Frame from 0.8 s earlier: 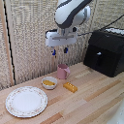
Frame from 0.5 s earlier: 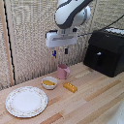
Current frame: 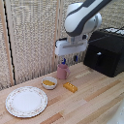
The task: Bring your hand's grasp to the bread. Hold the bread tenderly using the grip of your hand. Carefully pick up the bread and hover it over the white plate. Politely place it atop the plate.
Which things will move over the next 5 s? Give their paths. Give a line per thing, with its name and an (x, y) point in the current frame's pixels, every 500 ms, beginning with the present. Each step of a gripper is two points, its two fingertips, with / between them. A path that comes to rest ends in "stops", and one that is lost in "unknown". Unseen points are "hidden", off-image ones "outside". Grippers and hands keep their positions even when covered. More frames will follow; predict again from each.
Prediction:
golden bread loaf: (70, 87) (70, 87) (70, 87) (70, 87) (70, 87) (71, 87) (72, 86) (70, 76) (68, 66) (66, 56) (52, 64)
gripper: (76, 60)/(66, 62) (78, 68)/(69, 71) (78, 75)/(70, 78) (79, 81)/(71, 84) (77, 85)/(70, 88) (77, 85)/(69, 89) (76, 85)/(71, 87) (80, 72)/(74, 74) (79, 59)/(73, 60) (69, 55)/(63, 57) (56, 60)/(49, 62)

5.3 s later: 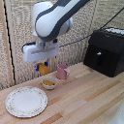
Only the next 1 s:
golden bread loaf: (44, 69) (30, 80) (24, 90)
gripper: (47, 66)/(40, 68) (32, 78)/(24, 81) (26, 89)/(17, 91)

